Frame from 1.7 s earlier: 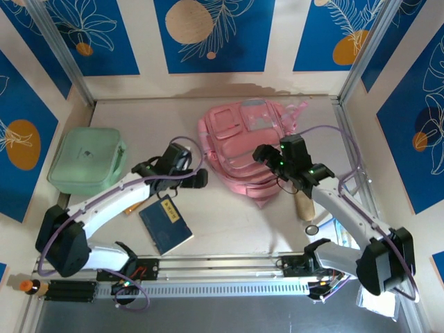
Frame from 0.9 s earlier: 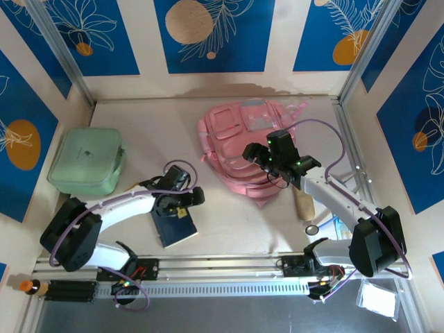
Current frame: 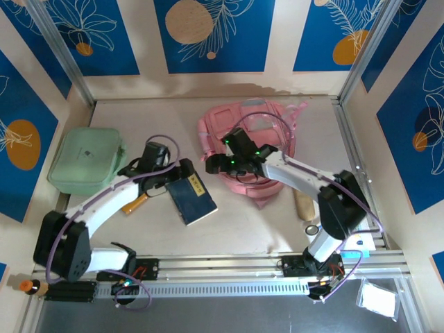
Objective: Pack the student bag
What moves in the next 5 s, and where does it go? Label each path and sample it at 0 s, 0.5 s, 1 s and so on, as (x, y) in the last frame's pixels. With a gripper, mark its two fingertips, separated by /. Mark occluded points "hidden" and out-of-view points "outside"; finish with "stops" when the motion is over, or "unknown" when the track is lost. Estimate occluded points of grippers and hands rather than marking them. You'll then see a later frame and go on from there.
dark blue book with yellow label: (191, 198) (192, 198) (192, 198) (192, 198) (194, 197) (194, 194) (195, 190) (193, 161) (194, 131) (208, 123) (216, 122)
robot's left gripper: (169, 178)/(190, 169) (161, 205)/(180, 195) (169, 206)/(180, 199) (170, 205)/(178, 200) (176, 203)/(183, 197) (185, 189)/(189, 185) (188, 191)/(190, 190) (176, 183)/(178, 182) (190, 132)/(191, 131) (205, 127)/(205, 126) (206, 127)/(207, 126)
robot's right gripper: (210, 168)/(228, 168) (200, 187)/(211, 185) (206, 190)/(211, 188) (206, 189)/(211, 188) (206, 189)/(211, 188) (210, 187)/(212, 186) (209, 187)/(211, 187) (209, 175)/(222, 174) (229, 140)/(238, 151) (224, 136)/(226, 150) (223, 136)/(223, 141)

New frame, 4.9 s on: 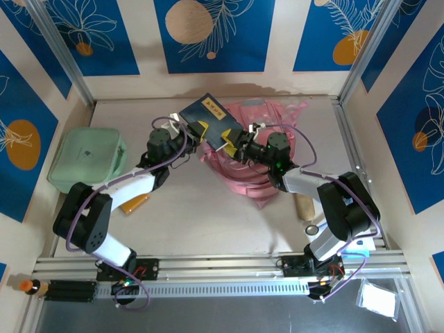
dark blue book with yellow label: (211, 122) (234, 123) (260, 126) (294, 134) (302, 137) (310, 140) (305, 146) (282, 154) (261, 153) (252, 148) (249, 149)
robot's left gripper: (206, 127)/(207, 125) (202, 141)/(206, 132) (216, 138)/(236, 140) (244, 150)/(261, 166) (250, 155)/(259, 166) (252, 155)/(253, 156) (241, 130)/(242, 131) (241, 127)/(242, 128) (242, 130)/(242, 131) (244, 134)/(245, 134) (244, 134)/(244, 135)
robot's right gripper: (223, 135)/(223, 143) (229, 142)/(230, 143) (269, 138)/(270, 139) (299, 147)/(300, 148) (305, 152)/(305, 153) (313, 153)/(313, 154) (316, 157)/(317, 158) (288, 168)/(288, 169) (266, 161)/(267, 162) (255, 156)/(256, 157) (251, 150)/(254, 158)

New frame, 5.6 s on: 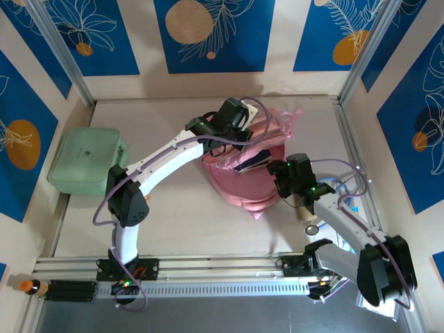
pink backpack: (244, 154) (243, 155) (243, 155) (244, 155) (245, 155) (226, 143) (222, 137) (226, 135) stops
robot's left gripper: (243, 133)/(244, 133) (228, 139)/(245, 147) (184, 153)/(198, 149) (195, 156)/(202, 152) (200, 151)/(201, 151) (185, 154)/(185, 153) (199, 154)/(199, 154) (204, 154)/(204, 154) stops
robot's right gripper: (271, 168)/(277, 181) (291, 171)/(300, 186) (284, 176)/(294, 190) (279, 179)/(290, 193) (268, 181)/(277, 191) (257, 156)/(265, 161) (261, 130)/(276, 135) (230, 169)/(240, 169) (216, 169)/(222, 168) (215, 163)/(221, 163) (218, 163)/(221, 162)

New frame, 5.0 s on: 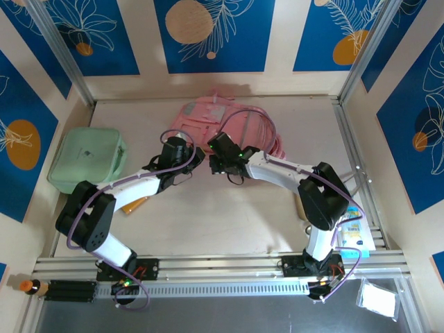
pink backpack: (227, 133) (228, 134) (227, 134) (227, 134) (226, 134) (223, 134) (220, 135) (216, 137) stops
robot's left gripper: (203, 153)/(204, 153) (204, 154)/(204, 154) (204, 154)/(205, 154) (204, 154)/(204, 154) (203, 156)/(203, 156) (184, 156)/(192, 149) (175, 169)/(184, 157) (191, 170)/(196, 161) (196, 164)/(197, 163) (197, 164)/(197, 163) (187, 157)/(193, 151)
robot's right gripper: (218, 163)/(221, 162) (223, 163)/(225, 163) (243, 167)/(249, 166) (245, 167)/(247, 167) (265, 168)/(265, 168) (242, 176)/(242, 176) (210, 174)/(210, 174) (206, 174)/(206, 174) (218, 176)/(219, 176) (253, 174)/(253, 174) (237, 179)/(238, 179)

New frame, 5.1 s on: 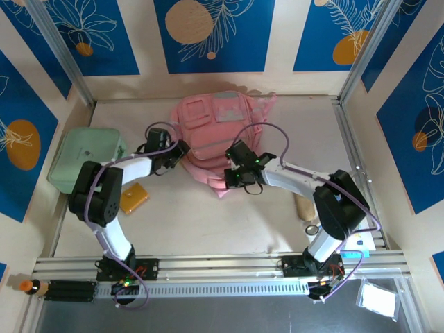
robot's left gripper: (180, 157)/(188, 149) (161, 168)/(171, 157) (167, 165)/(175, 156) (172, 164)/(174, 163) (174, 162)/(175, 161) (175, 161)/(175, 161) (175, 162)/(175, 162) (175, 162)/(176, 162) (180, 157)/(193, 157) (206, 161)/(216, 171) (211, 168)/(217, 175)
robot's right gripper: (230, 182)/(231, 182) (196, 178)/(196, 178) (193, 179)/(193, 179) (193, 180)/(193, 180) (210, 178)/(210, 178) (226, 176)/(226, 176) (236, 173)/(237, 173) (241, 165)/(241, 165) (229, 171)/(229, 171) (234, 170)/(235, 170) (235, 171)/(235, 171)

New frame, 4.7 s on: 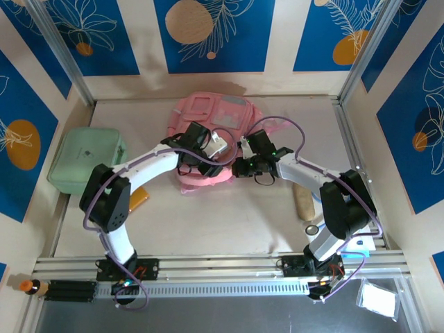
robot's left gripper: (210, 160)/(218, 170) (212, 170)/(217, 176) (217, 176)/(217, 176) stops
robot's right gripper: (234, 171)/(234, 171) (235, 171)/(235, 171) (233, 174)/(233, 174) (235, 173)/(235, 173) (228, 178)/(229, 178) (236, 168)/(242, 169) (235, 163)/(242, 165) (229, 164)/(229, 164) (229, 163)/(230, 163) (235, 173)/(242, 173) (227, 173)/(233, 171)

